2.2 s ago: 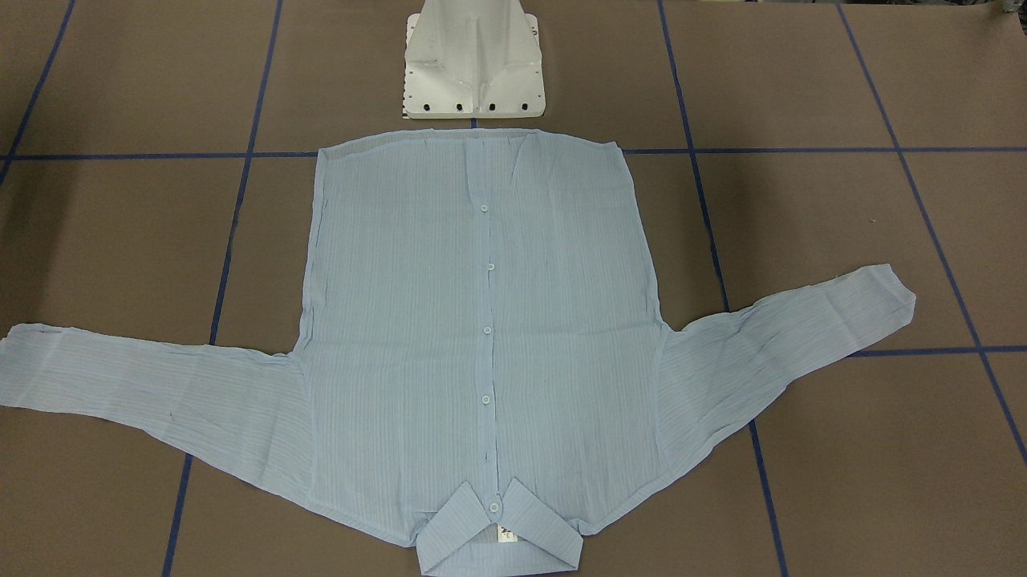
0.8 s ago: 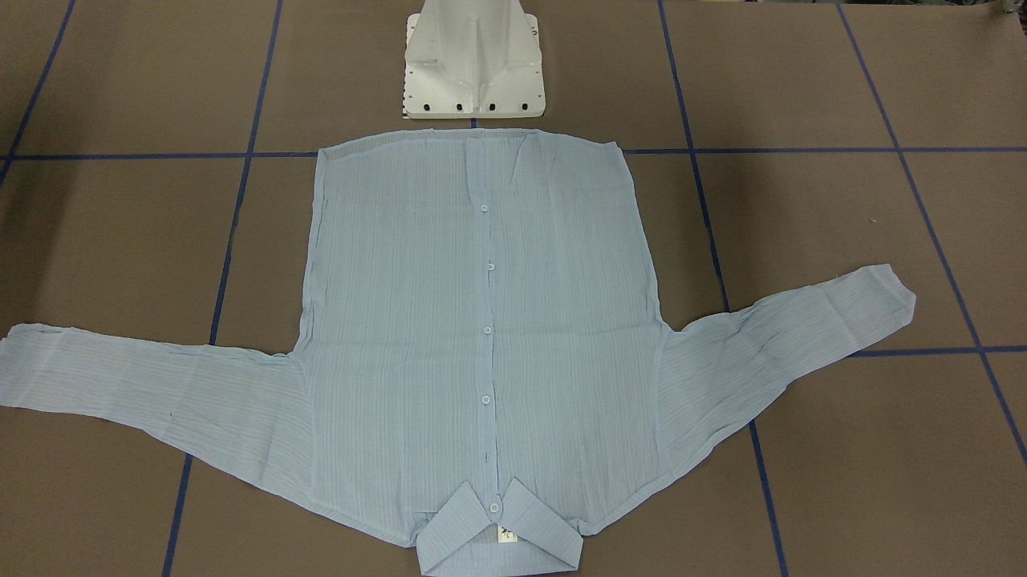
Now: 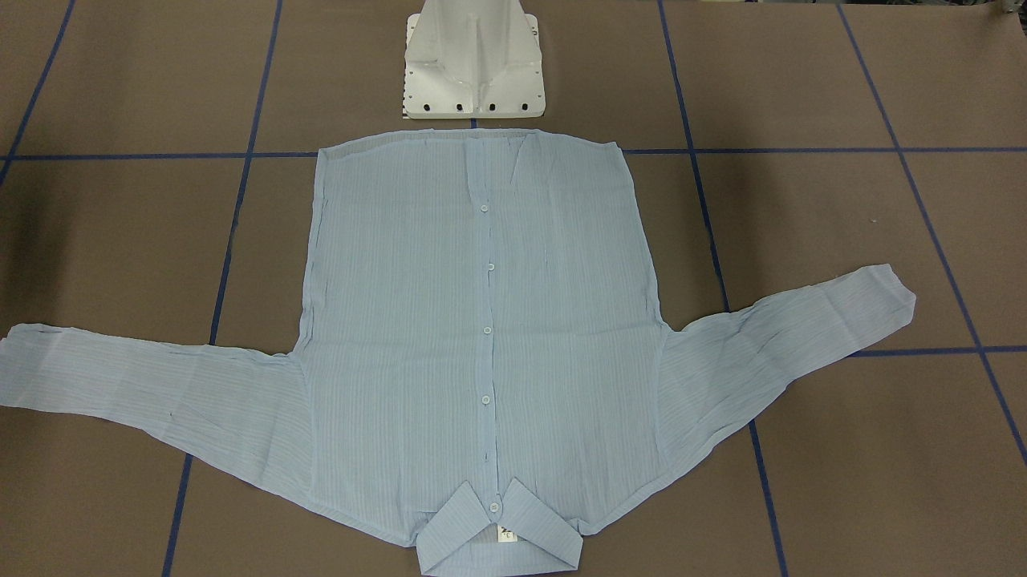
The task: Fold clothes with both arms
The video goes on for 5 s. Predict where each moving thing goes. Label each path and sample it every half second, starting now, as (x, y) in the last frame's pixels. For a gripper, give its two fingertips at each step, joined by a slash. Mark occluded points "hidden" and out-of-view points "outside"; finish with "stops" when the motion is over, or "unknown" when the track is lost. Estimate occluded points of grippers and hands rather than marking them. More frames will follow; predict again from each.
light blue button-up shirt: (477, 348) (477, 348) (477, 348) (477, 348) (477, 348) (477, 348) (483, 348) (492, 348) (500, 348) (507, 347) (511, 346)
robot's right gripper: outside outside (3, 395)/outside (8, 392)/outside (5, 391)/outside outside (5, 394)/(4, 394) (86, 383)/(86, 382) (259, 374)/(258, 374) (410, 376)/(409, 376) (509, 365)/(509, 365)

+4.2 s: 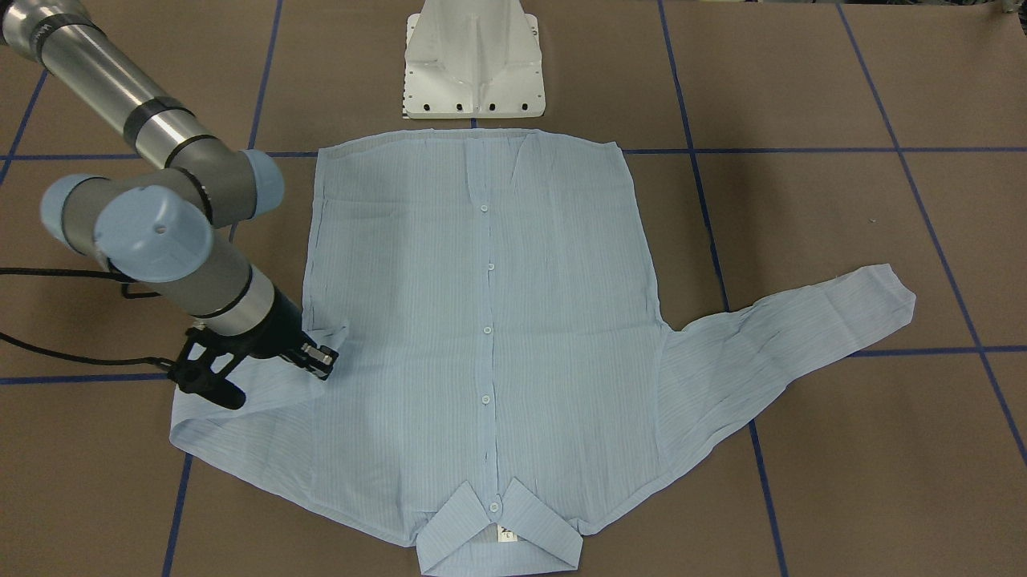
robot's left gripper: outside outside outside outside outside outside outside outside (1019, 245)/(965, 238) (981, 254)/(932, 251) (969, 290)/(924, 285)
robot's right gripper: (320, 374)/(320, 374) (457, 375)/(457, 375) (522, 362)/(522, 362) (544, 366)/(543, 366) (550, 375)/(550, 375) (556, 391)/(555, 391) (576, 399)/(562, 389) (595, 404)/(547, 373) (521, 415)/(472, 382) (397, 412)/(351, 385) (334, 387)/(290, 364)

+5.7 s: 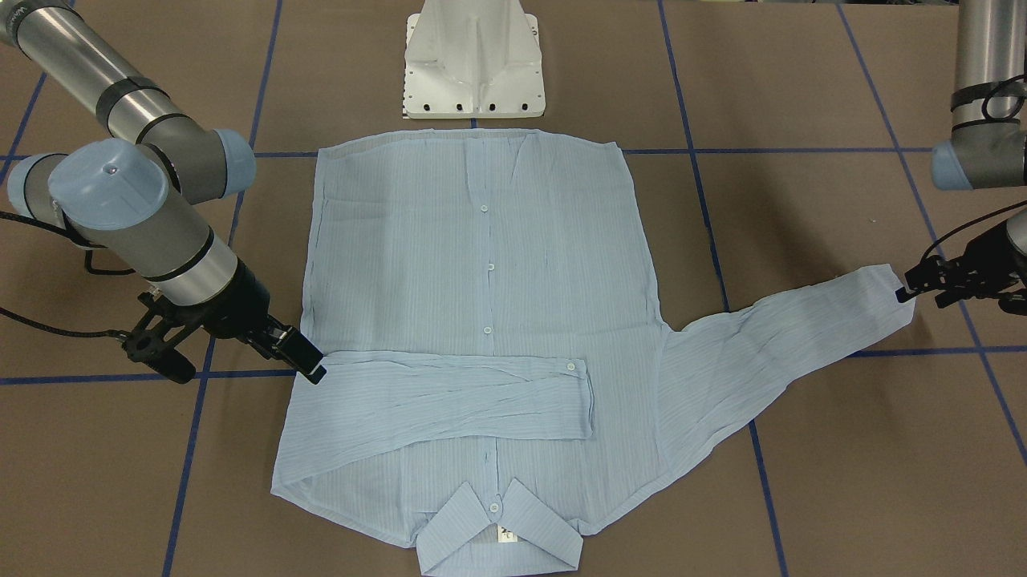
light blue button-up shirt: (515, 345) (515, 345) (515, 345) (515, 345) (515, 345) (513, 345) (507, 345) (499, 344) (492, 344) stops
robot's left gripper: (936, 304)/(898, 298) (923, 302)/(894, 297) (922, 300)/(895, 296) (918, 300)/(898, 297) (908, 297)/(908, 297) (881, 294)/(880, 294) (822, 292)/(821, 292) (642, 301)/(642, 301) (510, 323)/(510, 323) (449, 337)/(449, 337) (414, 332)/(414, 332)
robot's right gripper: (320, 378)/(276, 356) (319, 378)/(275, 355) (323, 376)/(279, 354) (324, 375)/(280, 353) (324, 375)/(280, 353) (318, 376)/(275, 354) (297, 373)/(254, 351) (257, 375)/(213, 355) (218, 378)/(173, 358) (213, 377)/(168, 357) (205, 374)/(160, 354)

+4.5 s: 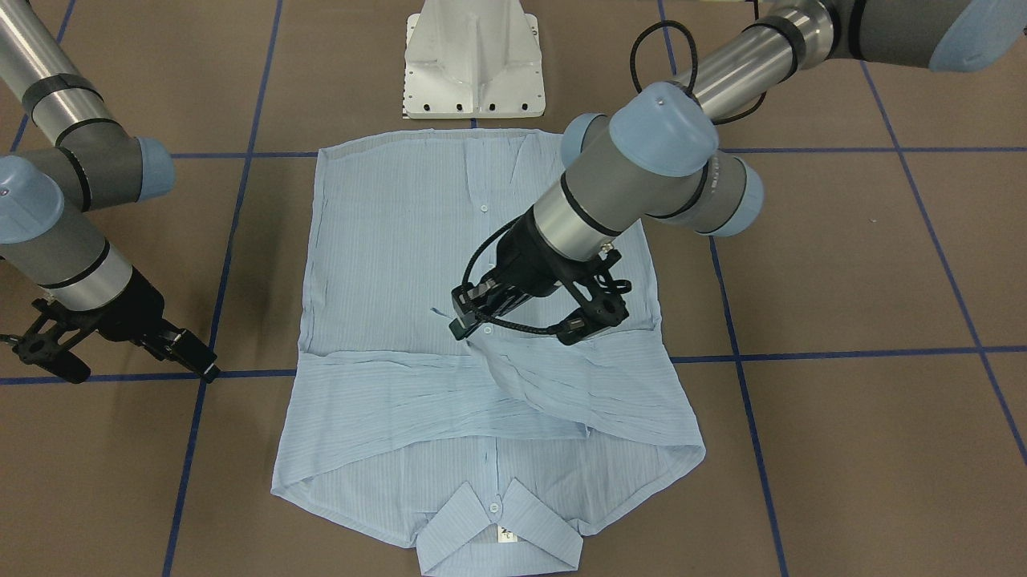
robot's left gripper: (453, 336)/(453, 336) (416, 333)/(416, 333) (432, 286)/(399, 288) (512, 222)/(468, 215) (533, 207)/(495, 196) (554, 207)/(516, 195) (566, 212)/(529, 205) (564, 213)/(526, 206) (566, 214)/(528, 207) (566, 213)/(527, 213) (576, 195)/(535, 207)
robot's right gripper: (213, 378)/(169, 358) (206, 374)/(161, 354) (217, 363)/(173, 344) (320, 293)/(276, 282) (348, 198)/(304, 190) (354, 163)/(311, 150) (352, 161)/(311, 146) (346, 165)/(314, 153) (328, 163)/(326, 162) stops

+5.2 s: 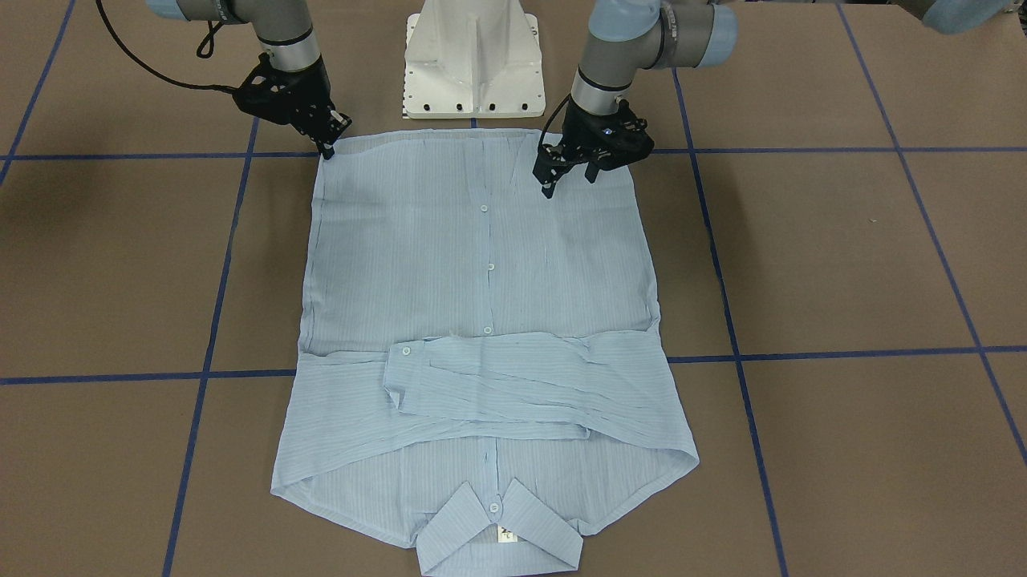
light blue button-up shirt: (485, 343) (485, 343) (485, 343) (485, 343) (485, 343) (485, 343) (484, 342) (483, 336) (482, 331) (482, 337) (483, 366)
robot's left gripper: (589, 183)/(549, 196) (634, 158)/(597, 172) (642, 153)/(609, 166) (631, 154)/(606, 163) (627, 152)/(606, 160) (618, 151)/(610, 154) (609, 141)/(608, 141) (596, 104)/(596, 104) (596, 100)/(595, 100) (627, 150)/(627, 150) (657, 229)/(657, 229)
robot's right gripper: (329, 159)/(329, 159) (332, 157)/(331, 157) (332, 156)/(332, 156) (333, 156)/(332, 156) (333, 155)/(333, 154) (332, 154)/(332, 154) (332, 153)/(332, 153) (326, 136)/(326, 136) (312, 133)/(312, 132) (308, 172)/(308, 171) (302, 233)/(302, 233)

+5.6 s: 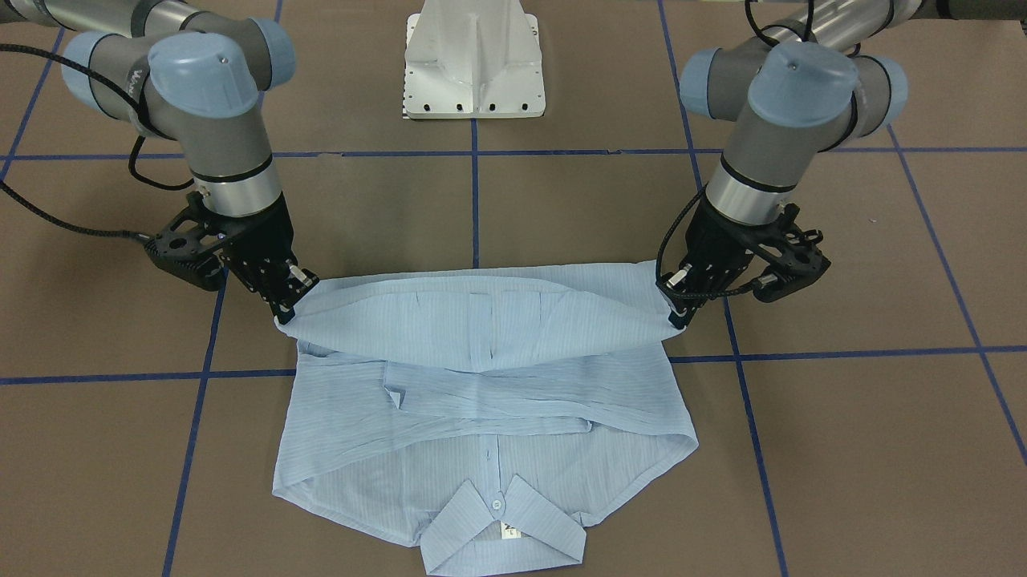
robot's left gripper: (678, 325)/(677, 325) (680, 368)/(680, 368) (686, 407)/(686, 407) (692, 419)/(692, 419) (694, 430)/(694, 430) (695, 431)/(695, 431) (697, 430)/(697, 431) (697, 430)/(695, 431) (735, 441)/(727, 445) (762, 425)/(754, 429) (747, 412)/(739, 415)
robot's right gripper: (287, 320)/(286, 320) (281, 372)/(280, 371) (288, 424)/(288, 424) (278, 454)/(277, 454) (280, 461)/(280, 461) (287, 466)/(286, 466) (294, 464)/(293, 464) (299, 466)/(285, 458) (304, 478)/(257, 450) (285, 393)/(238, 366) (324, 333)/(287, 306)

